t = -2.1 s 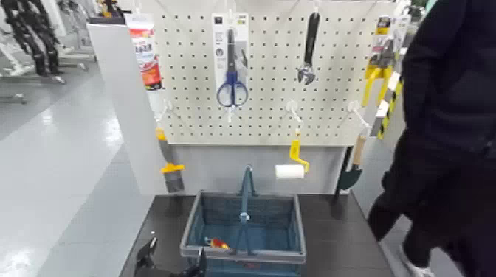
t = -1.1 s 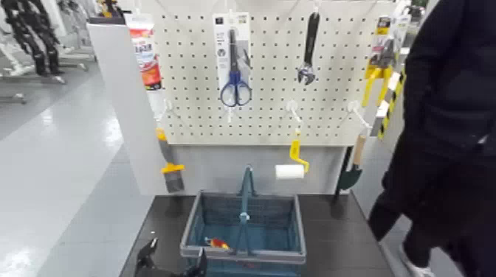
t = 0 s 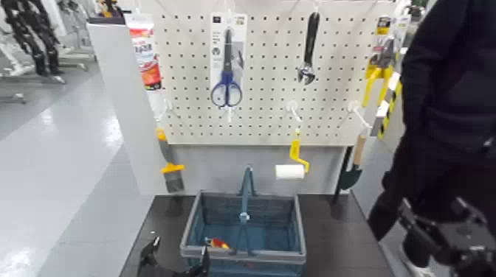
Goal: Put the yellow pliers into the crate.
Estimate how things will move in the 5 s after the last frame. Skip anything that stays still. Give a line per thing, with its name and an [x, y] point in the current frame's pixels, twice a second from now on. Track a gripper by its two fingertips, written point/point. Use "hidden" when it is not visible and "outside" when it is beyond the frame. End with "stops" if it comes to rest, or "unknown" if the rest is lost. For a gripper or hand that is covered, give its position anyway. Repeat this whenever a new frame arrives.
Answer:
yellow pliers in packaging: [383, 58] [383, 58] [383, 58] [383, 58] [383, 58] [383, 58] [383, 58] [384, 58] [387, 56] [390, 50] [386, 44]
robot's left gripper: [160, 244]/[205, 252] [162, 241]/[207, 249] [164, 239]/[208, 248] [166, 238]/[210, 247] [168, 236]/[212, 246] [170, 235]/[213, 244] stops
robot's right gripper: [402, 206]/[455, 202] [406, 164]/[457, 156] [413, 130]/[461, 120] [412, 106]/[455, 93] [405, 88]/[441, 75] [396, 72]/[425, 60] [383, 64]/[405, 52] [373, 58]/[385, 51] [372, 51]/[374, 50] [373, 46]/[374, 45] [378, 30]/[379, 29]

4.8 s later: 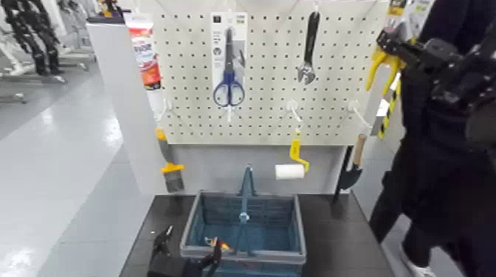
yellow pliers in packaging: [394, 42] [375, 46] [357, 51] [325, 75] [302, 107] [294, 133] [285, 160] [278, 181] [275, 194] [276, 203] [277, 227]
robot's right gripper: [380, 35]/[381, 34] [367, 28]/[368, 27] [340, 46]/[341, 44] [310, 70]/[312, 69] [289, 99]/[290, 98] [279, 129]/[280, 128] [272, 155]/[273, 154] [266, 175]/[267, 174] [263, 188]/[264, 187] [263, 196]/[266, 194] [262, 201]/[274, 191]

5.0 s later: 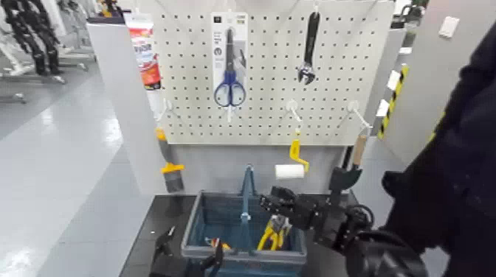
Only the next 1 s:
robot's right gripper: [262, 201]/[274, 191] [274, 197]/[298, 184] [299, 215]/[338, 208]

